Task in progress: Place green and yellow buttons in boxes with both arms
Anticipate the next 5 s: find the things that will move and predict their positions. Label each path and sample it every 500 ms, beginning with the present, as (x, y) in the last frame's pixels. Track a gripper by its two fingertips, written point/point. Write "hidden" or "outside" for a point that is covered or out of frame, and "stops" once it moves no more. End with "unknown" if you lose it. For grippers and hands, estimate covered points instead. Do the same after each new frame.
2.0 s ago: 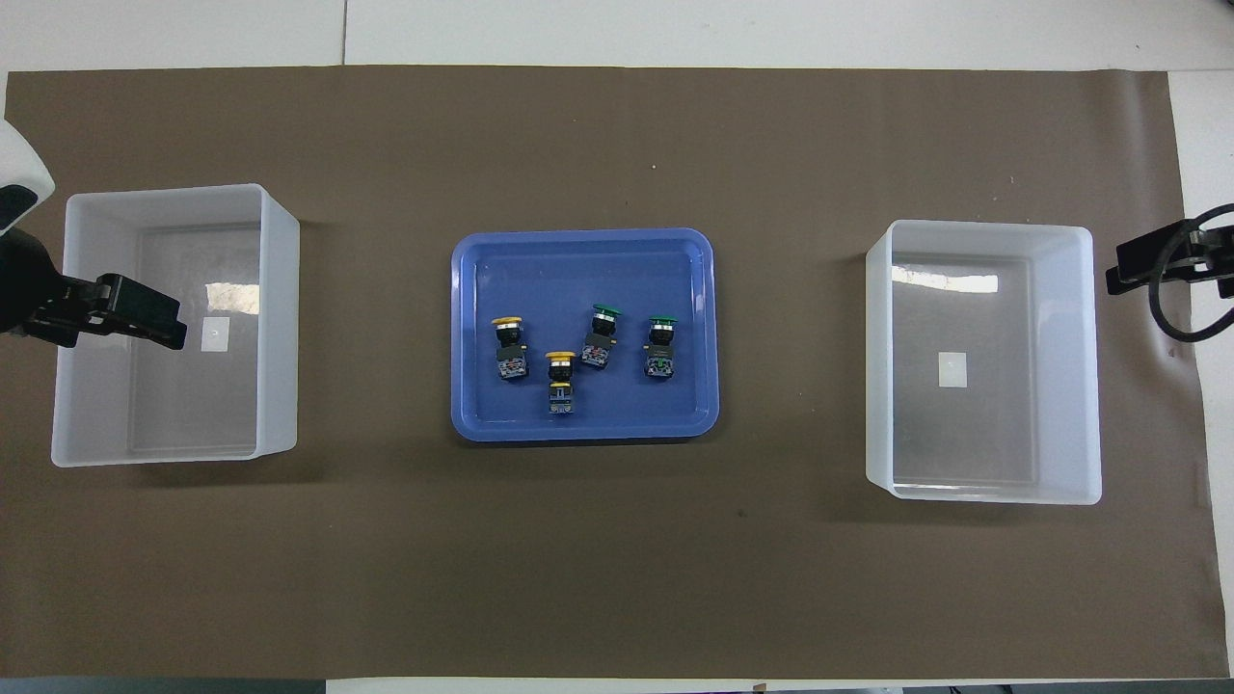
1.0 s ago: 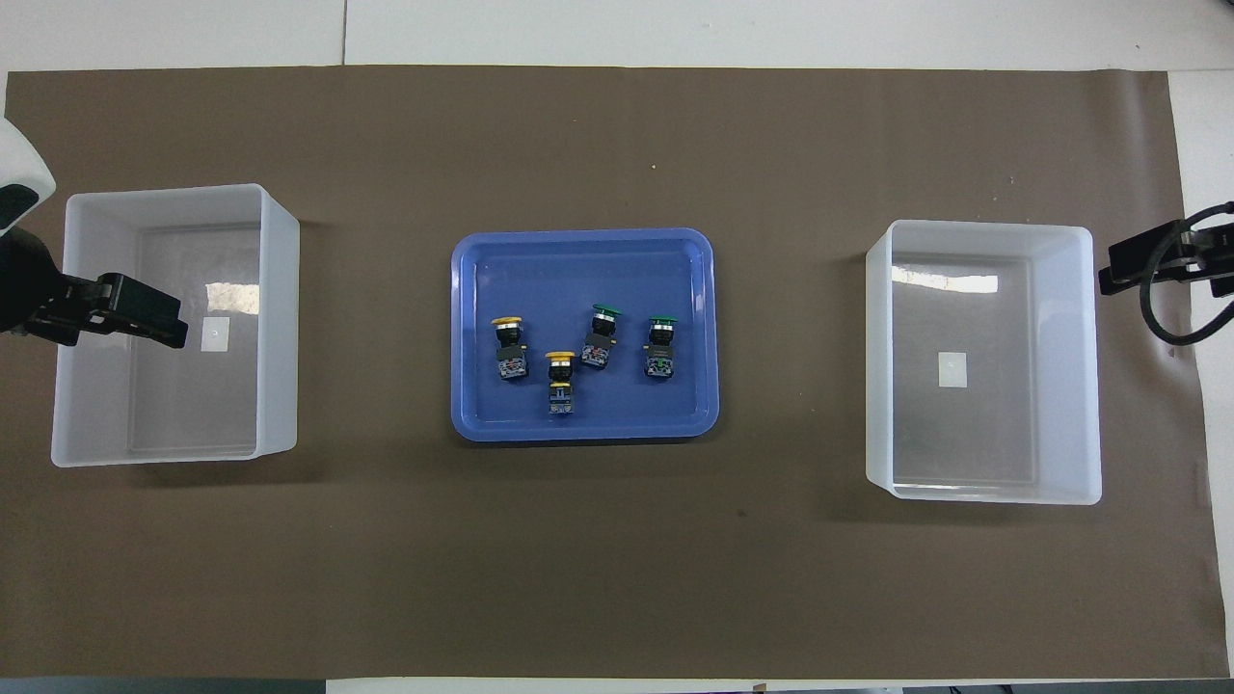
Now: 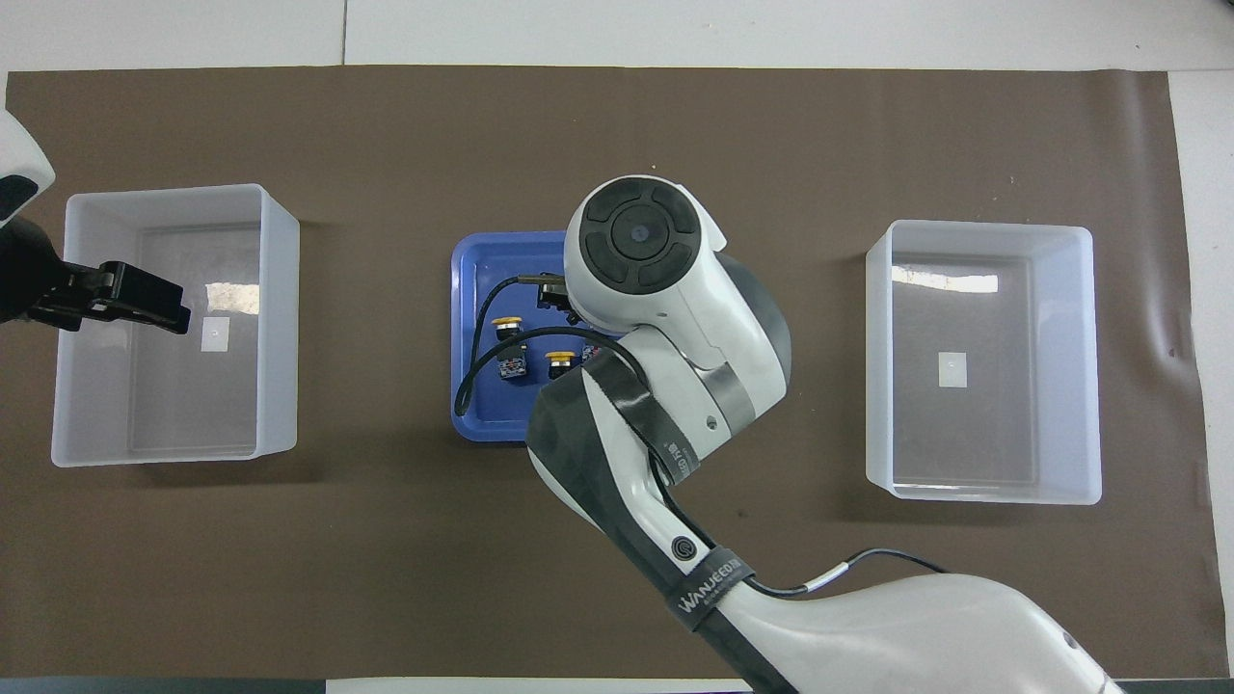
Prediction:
green push button: hidden hidden hidden hidden hidden hidden (966, 293) (993, 327) (985, 343) (974, 350) (966, 355)
robot's left gripper: (178, 319)/(76, 317) (184, 318)/(83, 316) (197, 318)/(97, 315) (201, 319)/(101, 315) (201, 319)/(101, 315) (202, 312)/(102, 308) (392, 311)/(301, 310) (553, 344)/(479, 350) (574, 353)/(504, 359) (584, 364)/(517, 369) (585, 371)/(523, 376)
robot's right gripper: (630, 317)/(562, 311) (624, 333)/(577, 329) (624, 337)/(582, 334) (623, 339)/(582, 336) (614, 343)/(584, 341) (678, 305)/(643, 303) (1006, 310)/(968, 314) (996, 340)/(963, 344) (993, 356)/(962, 357) (981, 354)/(951, 355) (1003, 353)/(942, 357)

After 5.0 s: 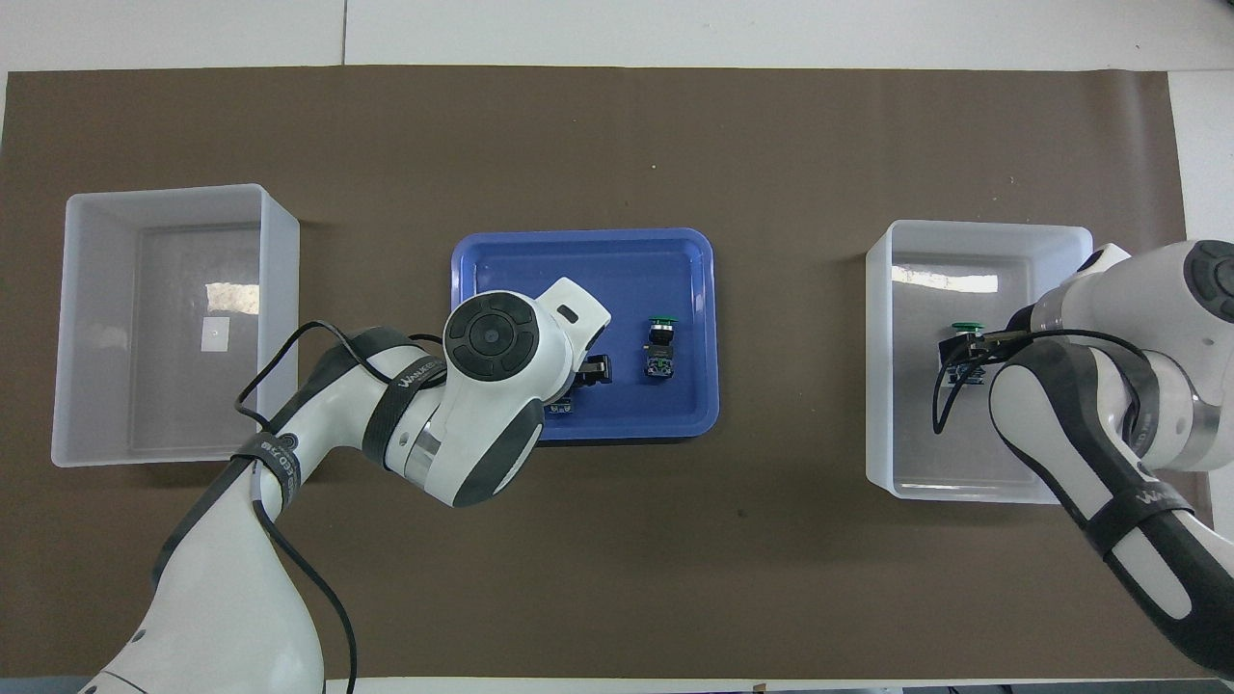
green push button: (659, 347) (659, 347) (659, 347) (659, 347) (659, 347) (659, 347) hidden hidden hidden hidden (910, 320)
yellow push button: (561, 382) (561, 382) hidden (560, 372) (480, 322) (296, 274) (196, 327) (173, 351) (156, 353) (154, 353) hidden
robot's left gripper: (584, 371)/(524, 376) (577, 381)/(540, 384) (569, 381)/(546, 383) (570, 375)/(546, 378) (486, 317)/(460, 324) (210, 276)/(183, 279) (189, 331)/(165, 331) (185, 355)/(134, 350) (183, 351)/(113, 343) (229, 290)/(149, 284) (461, 303)/(381, 315)
robot's right gripper: (1005, 353)/(942, 356) (999, 304)/(917, 314) (901, 312)/(817, 319) (896, 314)/(811, 319) (866, 309)/(783, 308) (675, 343)/(599, 337) (676, 340)/(610, 336) (676, 351)/(620, 348) (665, 355)/(636, 353) (764, 314)/(728, 314) (939, 339)/(905, 342)

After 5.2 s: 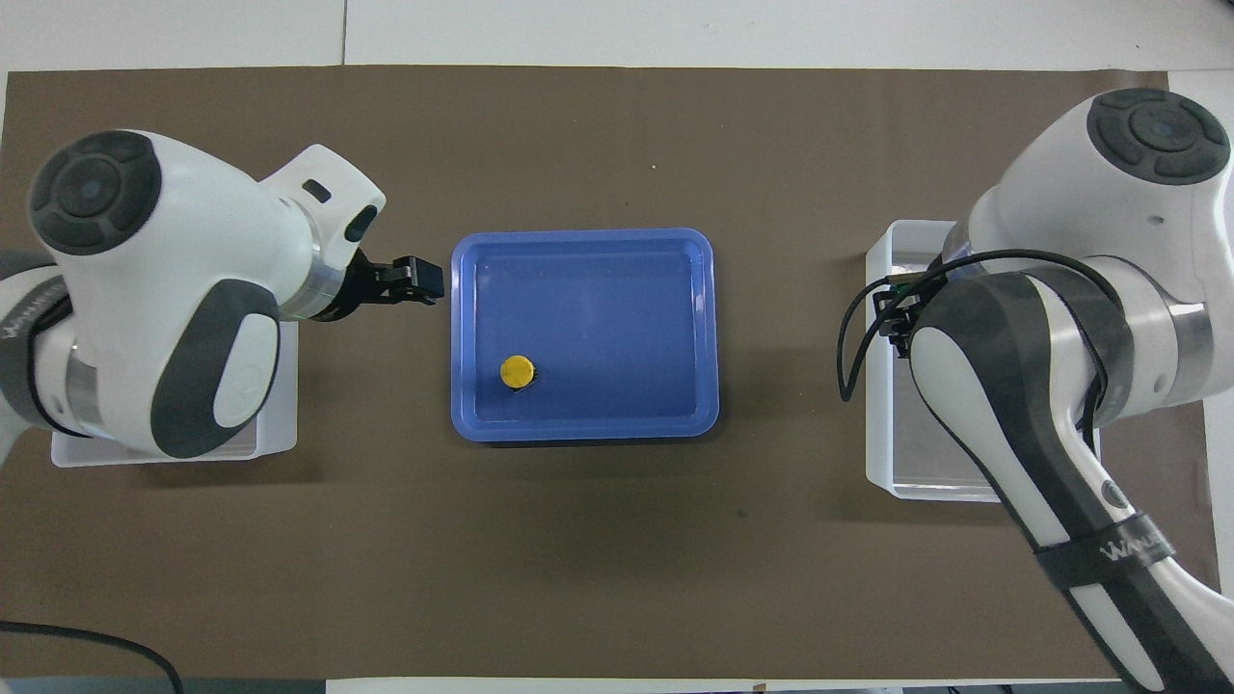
green push button: (910, 320) (929, 341) stops
yellow push button: (517, 372) (517, 372) hidden hidden hidden (399, 325) (92, 323) (156, 351) (223, 387) (239, 397) (239, 397)
robot's left gripper: (506, 324)/(429, 337) (546, 347)/(476, 366) (545, 352)/(485, 369) (527, 358)/(504, 364) (521, 346)/(498, 353) (311, 283)/(280, 289) (108, 310)/(79, 310) (242, 367)/(219, 364) (250, 385)/(221, 378) (228, 362)/(152, 345) (140, 309)/(42, 294)
robot's right gripper: (940, 348)/(908, 352) (943, 349)/(913, 355) (945, 348)/(917, 354) (956, 345)/(912, 354) (1016, 319)/(942, 334) (1134, 291)/(1039, 309) (1189, 310)/(1086, 329) (1201, 312)/(1097, 329) (1213, 311)/(1109, 326) (1212, 309)/(1109, 323) (1232, 312)/(1129, 323)

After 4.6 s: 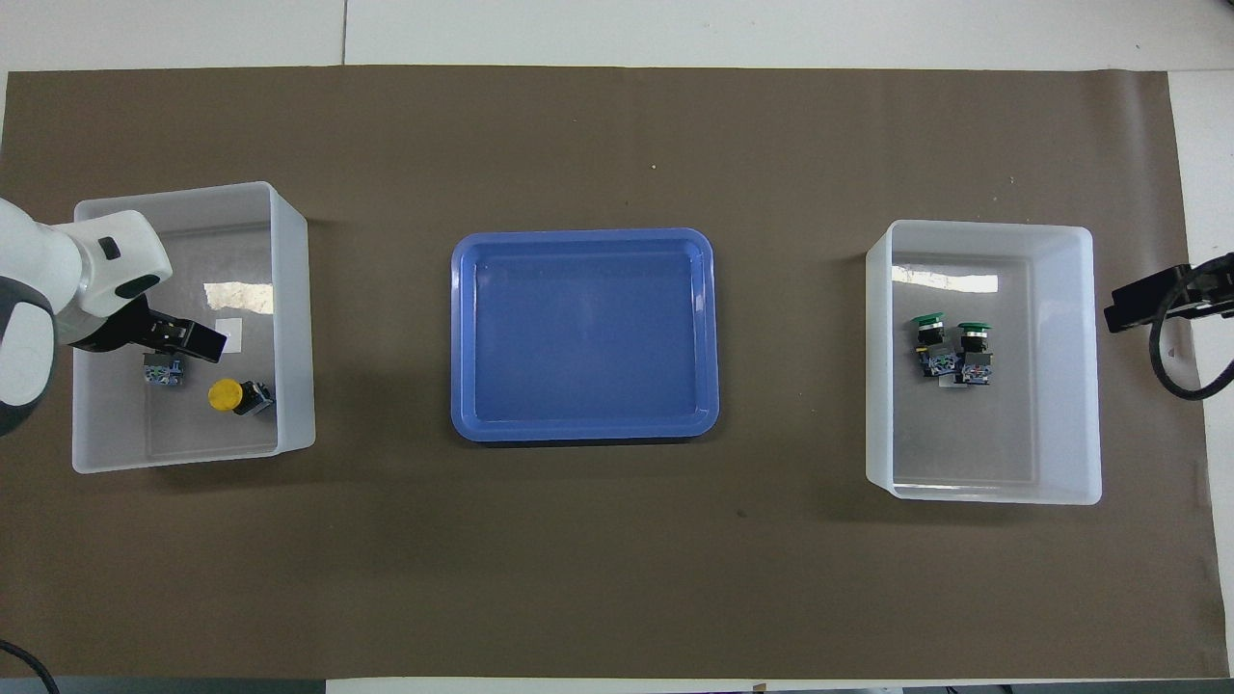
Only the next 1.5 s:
robot's left gripper: (209, 347)/(130, 330) (132, 316)/(31, 304) (164, 348)/(64, 352) (153, 324)/(49, 327)

